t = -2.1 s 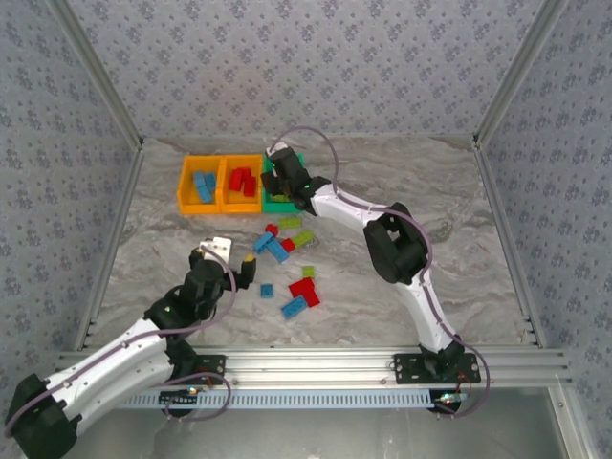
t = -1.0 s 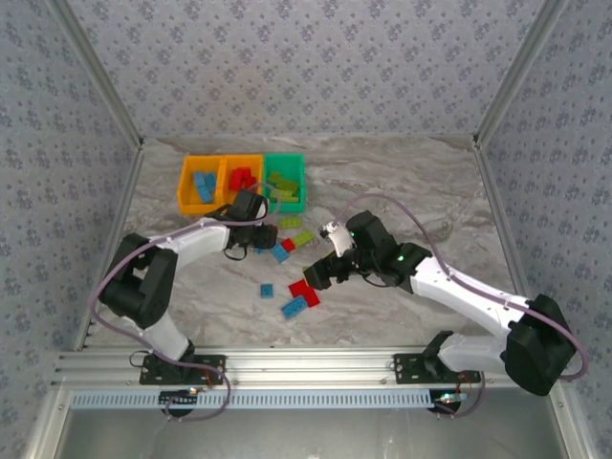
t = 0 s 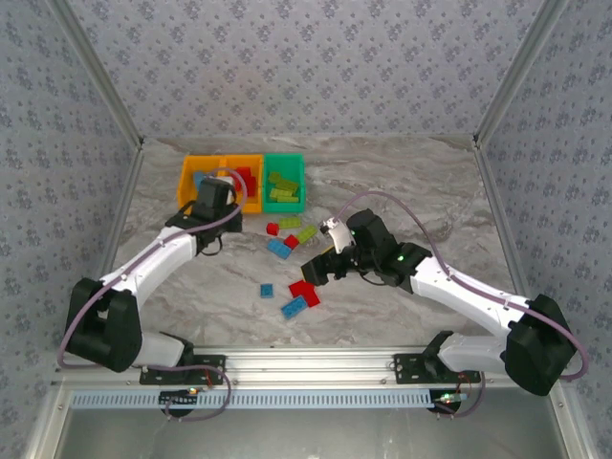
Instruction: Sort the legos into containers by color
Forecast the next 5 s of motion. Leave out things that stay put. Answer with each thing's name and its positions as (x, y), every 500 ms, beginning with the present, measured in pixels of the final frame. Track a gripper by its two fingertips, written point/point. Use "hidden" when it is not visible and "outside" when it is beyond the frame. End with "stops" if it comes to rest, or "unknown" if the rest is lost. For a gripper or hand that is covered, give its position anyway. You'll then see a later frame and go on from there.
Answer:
small red lego brick: (273, 229) (273, 229) (273, 229) hidden hidden hidden hidden hidden hidden (244, 199) (244, 199)
robot's left gripper: (227, 213)/(234, 213) (188, 168)/(197, 166) (192, 178)/(205, 174) (225, 232)/(243, 234) (197, 240)/(225, 241) (196, 241)/(226, 242) (195, 240)/(224, 241) (192, 241)/(222, 241) (193, 240)/(223, 240) (226, 242)/(257, 247) (260, 245)/(289, 255)
robot's right gripper: (301, 269)/(322, 256) (302, 269)/(323, 257) (308, 262)/(331, 253) (270, 228)/(294, 223) (263, 231)/(286, 230) (269, 228)/(279, 229) (256, 213)/(266, 210) (234, 180)/(248, 173) (242, 197)/(256, 188) (300, 239)/(327, 222) (329, 245)/(359, 237)

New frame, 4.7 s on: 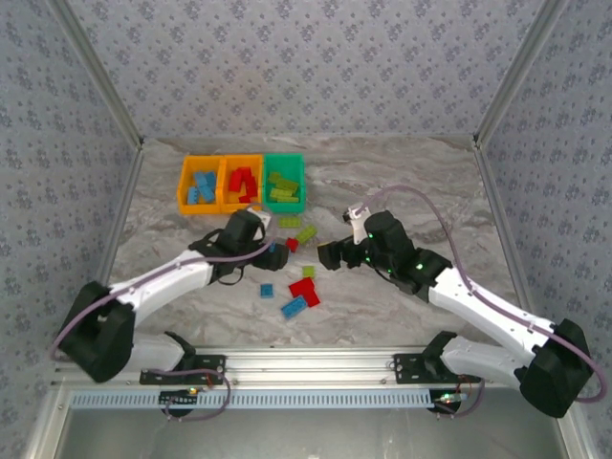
long blue lego brick: (277, 251) hidden hidden hidden (205, 191) hidden (205, 192) stops
robot's left gripper: (251, 243)/(282, 251) (267, 246)/(291, 255) (266, 249)/(284, 255) (202, 196)/(222, 193) (185, 172)/(207, 166) (198, 183)/(224, 177) (226, 234)/(256, 242) (222, 230)/(255, 239) (221, 230)/(254, 238) stops
robot's right gripper: (320, 246)/(350, 233) (333, 244)/(362, 238) (331, 245)/(359, 241) (329, 242)/(356, 239) (320, 232)/(347, 228) (312, 241)/(340, 237) (295, 234)/(322, 227) (296, 226)/(324, 229) (309, 237)/(320, 238) (317, 226)/(325, 226) (277, 177)/(284, 175)

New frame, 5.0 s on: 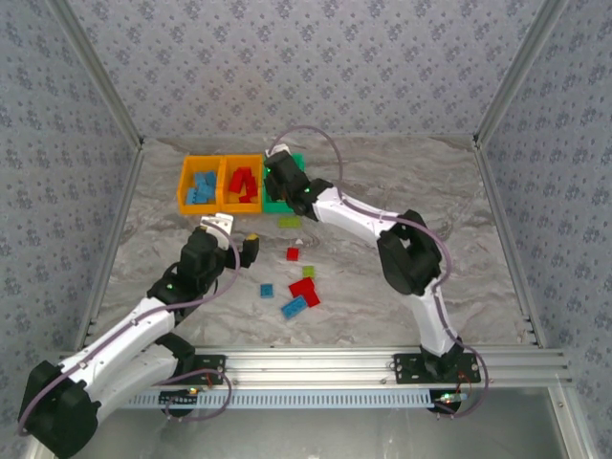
long green lego brick: (290, 222) (290, 222) (290, 222) hidden hidden hidden (285, 189) stops
small red lego brick: (293, 253) (293, 253) (293, 253) (293, 253) (293, 253) (293, 253) (293, 253) (293, 253) (293, 253) hidden (274, 221)
robot's left gripper: (218, 228)/(252, 235) (218, 228)/(252, 236) (233, 223)/(267, 225) (276, 224)/(306, 226) (277, 223)/(300, 224) (280, 227)/(298, 229) (270, 167)/(290, 167) (266, 173)/(292, 174) (240, 219)/(270, 234) (245, 253)/(274, 274) (225, 253)/(256, 274)
robot's right gripper: (276, 177)/(283, 175) (274, 169)/(292, 163) (316, 228)/(348, 211) (338, 240)/(370, 229) (337, 243)/(369, 232) (335, 241)/(366, 232) (336, 243)/(368, 235) (336, 247)/(367, 239) (291, 261)/(319, 257) (283, 252)/(302, 250) (290, 246)/(299, 245)

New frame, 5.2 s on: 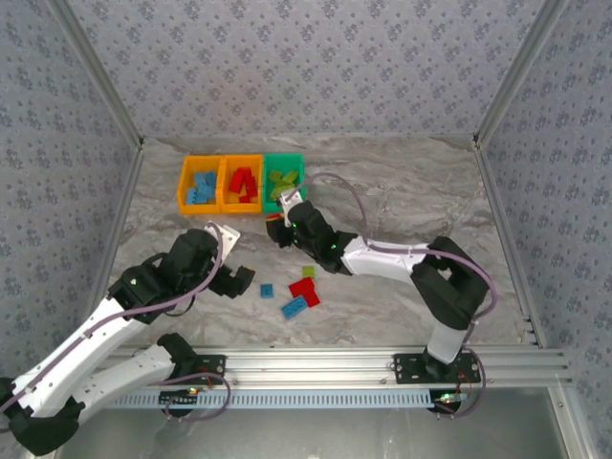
small red lego brick: (274, 221) hidden hidden (251, 198) stops
small blue lego brick: (267, 290) (267, 290) (267, 290) (267, 290) hidden hidden hidden hidden (200, 177) stops
robot's left gripper: (213, 249)/(247, 268) (206, 247)/(241, 264) (205, 247)/(240, 264) (223, 259)/(258, 265) (256, 283)/(283, 286) (263, 287)/(273, 288) (210, 208)/(219, 205) (195, 171)/(212, 166) (225, 177)/(243, 175) (237, 234)/(264, 248) (219, 243)/(251, 261)
robot's right gripper: (271, 221)/(279, 217) (242, 184)/(249, 180) (235, 196)/(253, 185) (276, 213)/(306, 194) (321, 259)/(352, 247) (319, 258)/(350, 248) (311, 259)/(340, 246) (315, 260)/(343, 247) (313, 264)/(343, 253) (294, 292)/(324, 280) (287, 287)/(306, 279)

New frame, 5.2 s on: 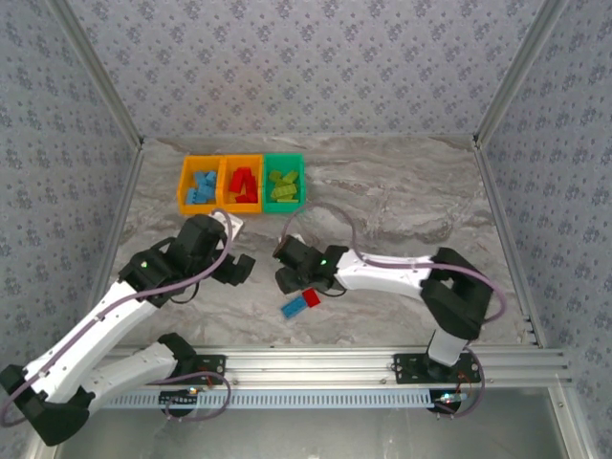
long red lego brick: hidden (261, 207) (236, 189) (234, 190) (234, 190) (234, 190) (234, 190) (234, 190) (234, 190) hidden (234, 190)
long blue lego brick: (294, 307) (294, 307) (294, 307) (294, 307) hidden hidden hidden hidden hidden hidden (196, 177)
robot's left gripper: (213, 241)/(246, 258) (190, 235)/(228, 247) (190, 235)/(228, 247) (191, 236)/(229, 247) (262, 280)/(288, 295) (287, 306)/(301, 317) (279, 265)/(288, 270) (209, 189)/(218, 188) (193, 171)/(210, 169) (241, 197)/(259, 200) (238, 247)/(262, 258)
robot's right gripper: (285, 279)/(304, 270) (250, 207)/(268, 197) (233, 192)/(252, 179) (241, 195)/(264, 178) (321, 229)/(352, 216) (335, 249)/(365, 240) (331, 252)/(359, 243) (309, 262)/(335, 253) (309, 262)/(335, 253) (304, 271)/(333, 260) (288, 275)/(311, 264)

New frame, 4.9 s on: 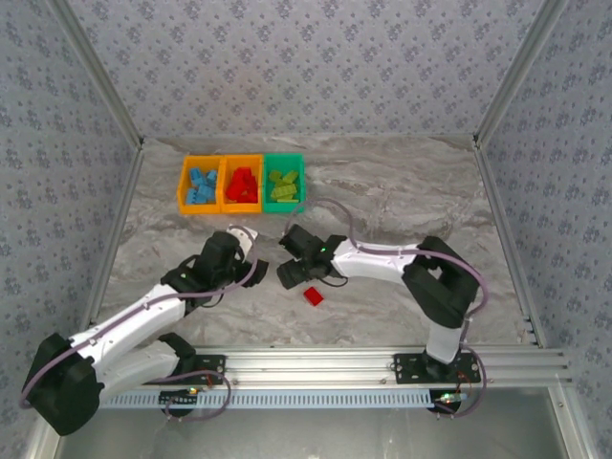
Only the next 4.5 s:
medium red lego brick: (314, 296) (314, 296) (314, 296) (314, 296) (314, 296) (314, 296) hidden hidden hidden (240, 183)
robot's left gripper: (241, 251)/(263, 261) (225, 240)/(256, 251) (211, 238)/(245, 247) (214, 239)/(249, 248) (215, 239)/(250, 249) (253, 247)/(283, 258) (305, 285)/(330, 304) (308, 292)/(321, 303) (294, 270)/(306, 279) (243, 172)/(257, 173)
robot's right gripper: (287, 276)/(312, 264) (298, 270)/(309, 264) (283, 213)/(295, 208) (264, 176)/(275, 171) (260, 180)/(280, 169) (306, 226)/(338, 205) (355, 256)/(389, 247) (352, 259)/(386, 249) (347, 260)/(379, 250) (330, 259)/(358, 249)

